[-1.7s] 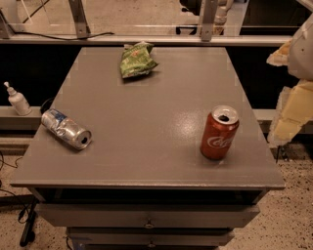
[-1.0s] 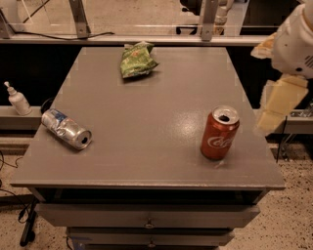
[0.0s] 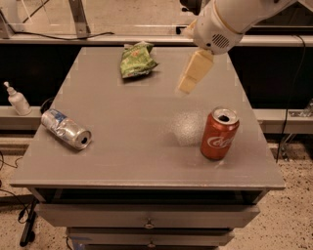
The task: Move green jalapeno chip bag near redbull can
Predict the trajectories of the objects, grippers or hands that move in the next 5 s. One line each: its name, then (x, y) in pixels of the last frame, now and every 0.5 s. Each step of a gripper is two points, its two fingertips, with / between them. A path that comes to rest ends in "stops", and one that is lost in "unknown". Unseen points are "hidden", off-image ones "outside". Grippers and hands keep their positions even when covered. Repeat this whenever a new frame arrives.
robot gripper with yellow fingers: (179, 93)/(182, 33) (175, 91)/(184, 32) (164, 85)/(182, 32) (150, 77)/(176, 32) (135, 71)/(163, 33) (118, 69)/(147, 34) (110, 68)/(139, 34) (114, 69)/(142, 35) (133, 70)/(158, 36) (136, 75)/(161, 41) (131, 77)/(154, 46)

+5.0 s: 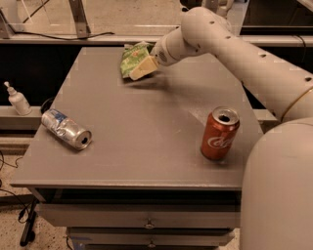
green jalapeno chip bag: (137, 61) (132, 60) (129, 58) (123, 56) (108, 52) (103, 66) (97, 80) (94, 90) (96, 92) stops
robot gripper with yellow fingers: (131, 77)/(154, 46) (128, 72)/(141, 51) (128, 64)/(135, 53) (124, 56)/(128, 51) (110, 50)/(114, 44) (105, 63)/(109, 57) (100, 77)/(104, 69) (98, 87)/(101, 78) (100, 90)/(103, 80) (102, 93)/(105, 82) (107, 102)/(105, 77)

